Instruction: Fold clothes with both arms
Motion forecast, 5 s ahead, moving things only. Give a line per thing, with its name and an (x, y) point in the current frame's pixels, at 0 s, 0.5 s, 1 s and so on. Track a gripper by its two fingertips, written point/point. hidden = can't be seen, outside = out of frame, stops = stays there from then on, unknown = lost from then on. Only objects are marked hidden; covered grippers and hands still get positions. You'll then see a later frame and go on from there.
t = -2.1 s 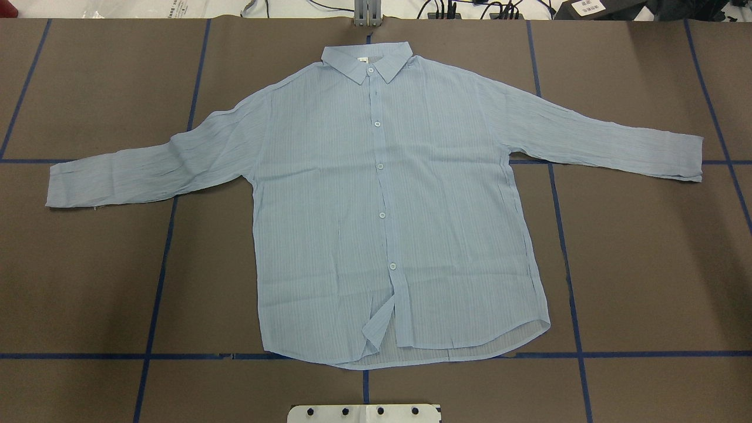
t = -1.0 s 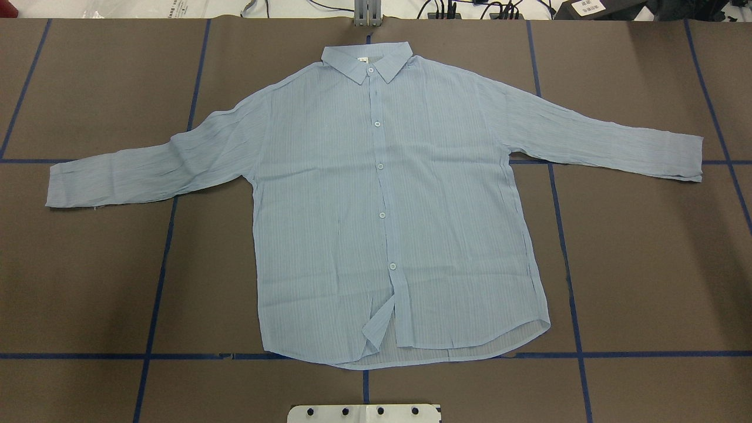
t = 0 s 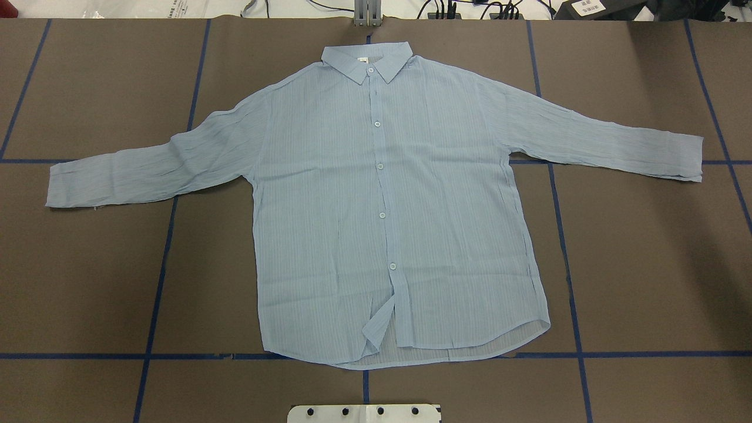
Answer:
robot's left gripper: outside outside outside outside outside/(10, 103) (24, 82)/(63, 99) (30, 78)/(69, 96) (33, 75)/(71, 93) stops
robot's right gripper: outside (742, 134)/outside (715, 135)/outside (706, 136)/(744, 123) (694, 142)/(730, 128) (686, 153)/(717, 139) (687, 150)/(722, 141) (687, 156)/(720, 149) (690, 168)/(717, 162) (683, 176)/(706, 171) (681, 173)/(698, 168)

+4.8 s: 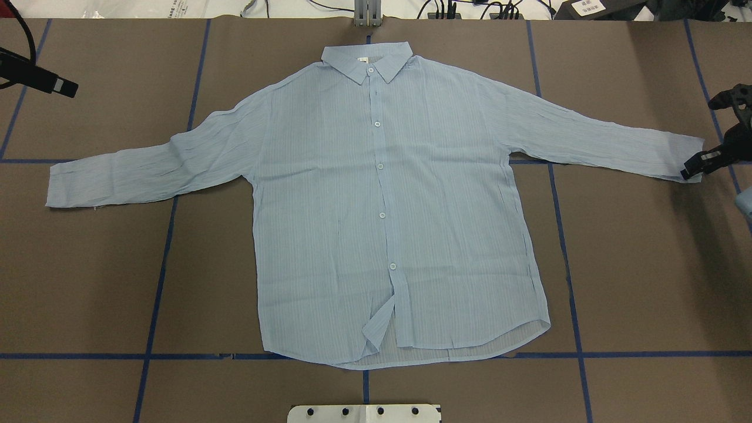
light blue button-up shirt: (383, 200) (383, 200) (382, 200) (380, 200) (374, 201) (369, 203) stops
robot's left gripper: (36, 72)/(74, 91) (36, 72)/(74, 91) (38, 70)/(75, 89) (36, 72)/(74, 90) (25, 86)/(64, 103) outside/(37, 130) outside/(36, 137) (3, 131)/(45, 143) (11, 135)/(53, 148) (5, 144)/(47, 153) (35, 173)/(76, 174)
robot's right gripper: (683, 175)/(703, 170) (684, 171)/(693, 168) (691, 155)/(692, 155) (641, 132)/(642, 132) (503, 113)/(503, 113) (399, 105)/(400, 105) (330, 123)/(330, 123) (312, 146)/(313, 146) (279, 149)/(308, 140) (273, 145)/(317, 138) (341, 142)/(387, 138)

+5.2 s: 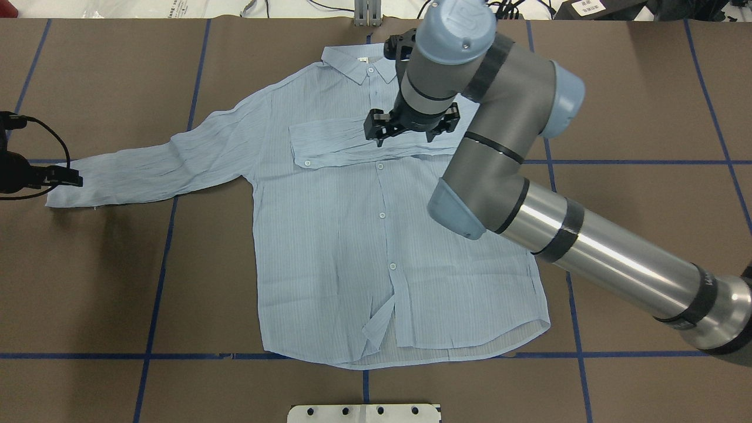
light blue button-up shirt: (367, 204) (367, 204) (367, 204) (367, 204) (367, 205) (370, 206) (375, 206) (381, 206) (387, 208) stops
robot's left gripper: (40, 183)/(80, 182) (35, 194)/(70, 191) (39, 197)/(65, 195) (45, 199)/(64, 198) (58, 197)/(59, 197) (78, 179)/(79, 179) (157, 128)/(158, 128) (248, 106)/(249, 106) (330, 99)/(331, 98) (369, 95)/(370, 95) (388, 83)/(389, 82)
robot's right gripper: (378, 143)/(423, 138) (410, 142)/(457, 137) (413, 143)/(459, 137) (414, 144)/(460, 138) (415, 144)/(461, 138) (431, 150)/(477, 144) (486, 164)/(531, 157) (549, 191)/(595, 183) (580, 206)/(628, 199) (589, 211)/(637, 203) (589, 210)/(636, 203)

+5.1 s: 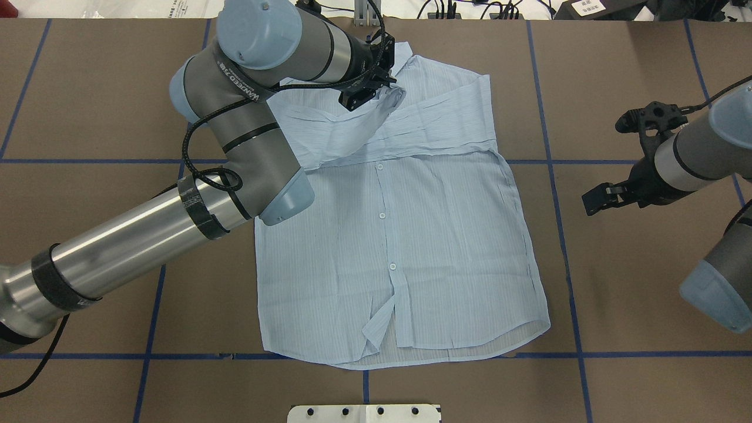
robot's left gripper: (390, 82)/(391, 81) (397, 93)/(398, 92) (426, 138)/(427, 136) (428, 159)/(450, 139) (397, 172)/(433, 146) (328, 199)/(370, 179) (315, 208)/(359, 188) stops
robot's right gripper: (588, 210)/(636, 203) (588, 210)/(636, 203) (588, 208)/(635, 202) (587, 204)/(634, 197) (574, 202)/(620, 198) (543, 244)/(588, 242) (527, 300)/(573, 299) (526, 312)/(561, 310) (529, 314)/(559, 312) (536, 315)/(551, 314) (542, 314)/(542, 314)

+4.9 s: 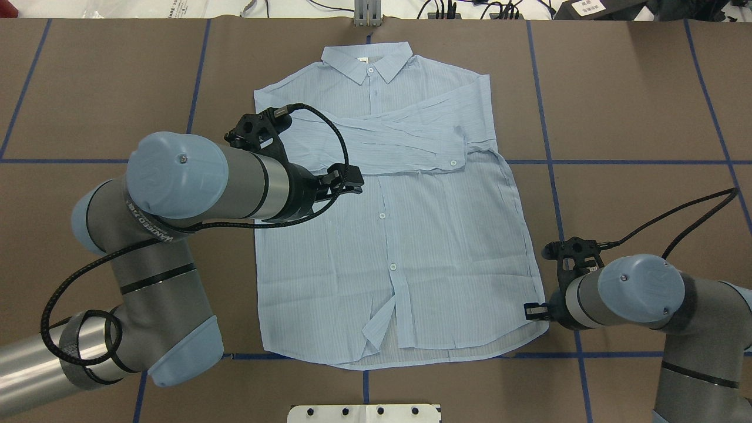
robot's left gripper: (313, 208)/(357, 188) (295, 246)/(340, 228) (258, 312)/(306, 299) (242, 338)/(286, 326) (244, 343)/(287, 330) (254, 353)/(292, 340) (262, 352)/(287, 343) (262, 347)/(286, 339) (261, 344)/(283, 337) (267, 341)/(276, 338) (275, 338)/(275, 338)

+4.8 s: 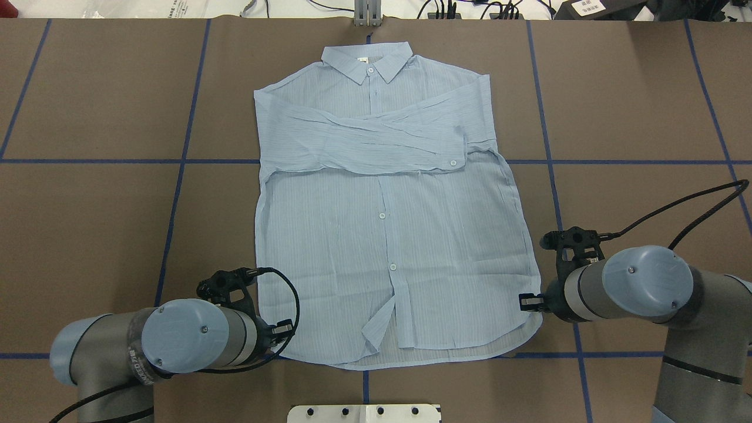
light blue button-up shirt: (389, 210) (388, 209) (387, 200) (386, 186) (384, 171) (383, 152) (380, 139) (378, 129) stops
robot's left gripper: (273, 339)/(273, 339) (276, 333)/(276, 333) (271, 315)/(271, 315) (265, 287)/(266, 287) (260, 248)/(260, 248) (261, 194)/(261, 194) (256, 129)/(256, 129) (247, 90)/(248, 90) (252, 88)/(252, 87) (260, 84)/(260, 84) (244, 90)/(267, 77)
robot's right gripper: (535, 305)/(535, 305) (530, 291)/(530, 291) (535, 265)/(535, 265) (533, 246)/(534, 246) (532, 203)/(532, 203) (521, 141)/(521, 141) (504, 88)/(504, 88) (505, 65)/(505, 65) (508, 61)/(508, 61) (500, 58)/(500, 58) (487, 58)/(500, 63)

